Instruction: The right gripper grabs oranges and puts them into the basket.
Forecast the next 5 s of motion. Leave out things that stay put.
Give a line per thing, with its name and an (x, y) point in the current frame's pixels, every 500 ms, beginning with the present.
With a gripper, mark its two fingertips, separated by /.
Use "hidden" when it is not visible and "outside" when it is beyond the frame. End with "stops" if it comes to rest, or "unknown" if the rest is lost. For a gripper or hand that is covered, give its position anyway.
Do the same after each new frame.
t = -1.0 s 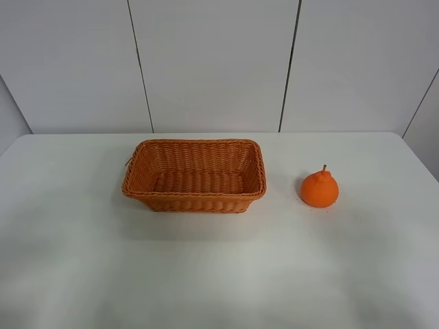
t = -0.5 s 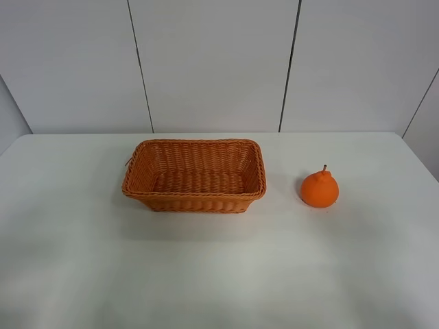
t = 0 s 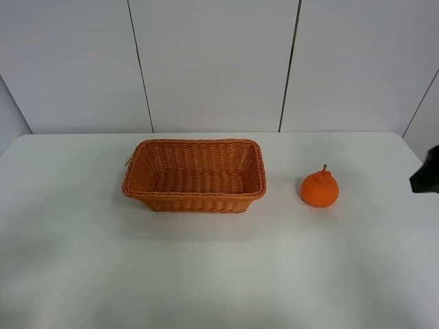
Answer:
orange with a stem: (320, 189) (320, 189) (320, 189) (320, 189) (320, 189) (336, 150) (286, 140) (219, 138) (203, 157) (198, 172) (198, 174)
black right gripper: (414, 191)/(438, 190) (349, 166)/(398, 163) (338, 175)/(376, 170) (328, 184)/(353, 177) (318, 193)/(331, 184) (332, 153)/(347, 144) (282, 144)/(296, 134) (216, 142)/(227, 131) (191, 164)/(215, 151) (185, 150)/(221, 134) (236, 120)/(274, 110)

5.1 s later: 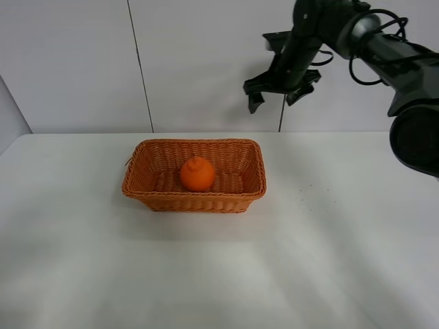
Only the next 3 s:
black right gripper: (252, 113)/(289, 105) (312, 111)/(352, 108) (338, 123)/(384, 121) (380, 191)/(421, 189) outside outside outside

